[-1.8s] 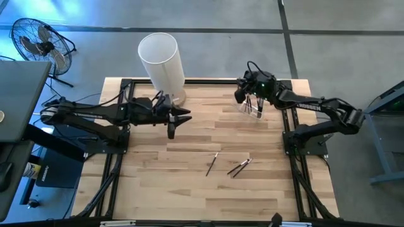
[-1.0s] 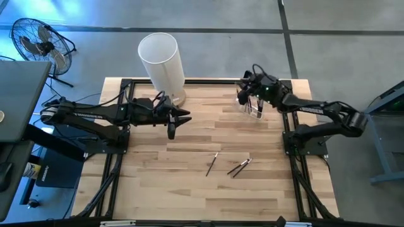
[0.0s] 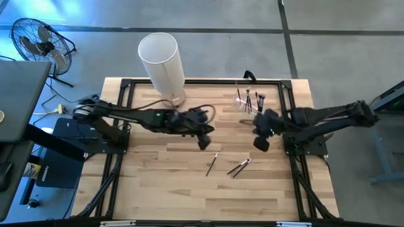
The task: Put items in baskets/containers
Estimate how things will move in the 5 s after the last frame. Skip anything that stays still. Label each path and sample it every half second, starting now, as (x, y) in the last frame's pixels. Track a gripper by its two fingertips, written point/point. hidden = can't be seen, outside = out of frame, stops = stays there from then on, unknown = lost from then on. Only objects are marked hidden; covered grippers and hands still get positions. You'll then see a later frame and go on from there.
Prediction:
slim silver-tipped makeup brush: (212, 164) (212, 164) (212, 164) (212, 164) (212, 164) (212, 164) (212, 164) (211, 163) (210, 160) (211, 149) (212, 134)
robot's left gripper: (214, 128)/(214, 128) (222, 141)/(222, 141) (224, 152)/(225, 153) (221, 144)/(224, 147) (219, 142)/(222, 145) (217, 150)/(220, 153) (214, 152)/(217, 155) (213, 154)/(216, 156) (216, 152)/(216, 152) (221, 137)/(221, 137) (222, 124)/(222, 124)
robot's right gripper: (252, 132)/(253, 132) (256, 145)/(256, 145) (257, 147)/(257, 147) (256, 147)/(256, 147) (256, 147)/(256, 147) (256, 147)/(256, 146) (254, 147)/(254, 147) (254, 147)/(254, 147) (254, 147)/(254, 147) (254, 147)/(254, 147) (254, 144)/(254, 144)

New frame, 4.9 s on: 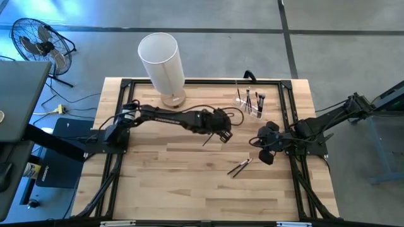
slim silver-tipped makeup brush: (211, 136) (215, 128) (219, 120) (223, 112) (226, 108) (216, 131) (220, 139) stops
robot's left gripper: (221, 125)/(221, 125) (222, 121)/(222, 121) (220, 112)/(220, 112) (224, 102)/(224, 102) (231, 103)/(231, 103) (230, 102)/(230, 102) (226, 110)/(226, 110) (207, 124)/(207, 124) (205, 134)/(208, 138) (208, 144)/(211, 148) (208, 144)/(210, 148)
robot's right gripper: (254, 145)/(254, 145) (251, 138)/(251, 138) (229, 118)/(229, 118) (228, 113)/(229, 107) (222, 110)/(222, 105) (228, 112)/(229, 107) (238, 118)/(239, 116) (240, 119)/(241, 118) stops

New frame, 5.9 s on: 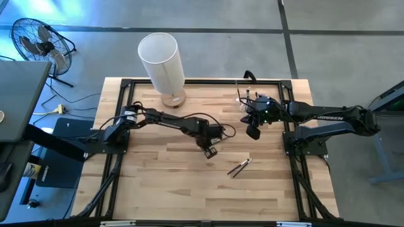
slim silver-tipped makeup brush: (218, 141) (221, 134) (226, 130) (228, 132) (234, 139) (241, 132) (242, 106) (240, 92) (241, 95) (243, 99) (243, 99)
robot's left gripper: (203, 151)/(203, 151) (206, 142)/(206, 142) (216, 137)/(216, 137) (216, 140)/(216, 140) (221, 137)/(222, 137) (226, 130)/(229, 132) (220, 136)/(222, 139) (200, 135)/(201, 137) (194, 129)/(195, 131) (195, 129)/(195, 131) (201, 127)/(202, 129)
robot's right gripper: (240, 121)/(240, 121) (239, 128)/(239, 125) (235, 132)/(234, 127) (229, 130)/(228, 126) (231, 131)/(231, 130) (246, 130)/(246, 129) (236, 106)/(236, 106) (237, 90)/(237, 90) (237, 90)/(240, 88) (244, 87)/(246, 85) (245, 116)/(245, 116)

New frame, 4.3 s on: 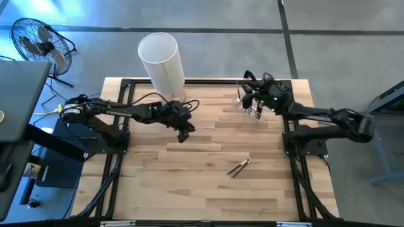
black and silver makeup brush: (242, 168) (242, 168) (242, 168) (242, 168) (242, 168) (242, 168) (242, 168) (244, 170) (247, 173) (249, 174) (251, 170)
robot's left gripper: (195, 129)/(195, 131) (197, 128)/(197, 130) (210, 132)/(211, 134) (221, 148)/(222, 151) (214, 149)/(214, 151) (188, 140)/(188, 143) (178, 142)/(178, 145) (175, 144)/(175, 147) stops
robot's right gripper: (241, 84)/(244, 82) (244, 101)/(245, 101) (255, 134)/(255, 134) (264, 154)/(264, 154) (260, 162)/(260, 162) (251, 164)/(251, 164) (253, 160)/(253, 160) (252, 159)/(256, 160) (250, 160)/(254, 161) (250, 157)/(250, 158) (251, 155)/(251, 155)

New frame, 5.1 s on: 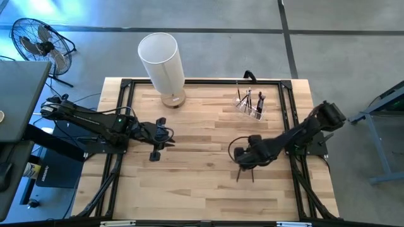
black and silver makeup brush: (252, 169) (240, 135) (240, 100) (241, 94) (240, 95) (239, 97) (239, 98) hidden hidden (239, 98) (239, 98)
robot's left gripper: (175, 143)/(174, 146) (176, 140)/(175, 143) (178, 126)/(179, 128) (177, 118)/(178, 120) (177, 116)/(178, 118) (178, 116)/(179, 118) (178, 118)/(179, 120) (167, 117)/(168, 120) (158, 133)/(158, 133) (159, 139)/(159, 139) (159, 137)/(159, 137)
robot's right gripper: (251, 153)/(251, 153) (238, 125)/(238, 125) (235, 84)/(235, 84) (236, 74)/(236, 74) (239, 82)/(239, 82) (238, 85)/(240, 83) (237, 72)/(241, 68) (225, 88)/(228, 84) (223, 98)/(227, 94) (228, 126)/(232, 123) (230, 136)/(234, 134)

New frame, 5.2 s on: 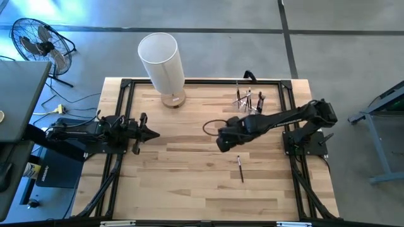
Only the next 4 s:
black and silver makeup brush: (241, 169) (241, 169) (241, 169) (241, 169) (234, 154) (231, 114) (240, 96) (241, 92) (239, 96)
robot's right gripper: (231, 140)/(236, 138) (236, 149)/(241, 147) (235, 157)/(240, 155) (238, 156)/(241, 155) (232, 141)/(232, 141) (233, 98)/(233, 98) (246, 78)/(246, 78) (240, 82)/(240, 81) (238, 85)/(239, 83)

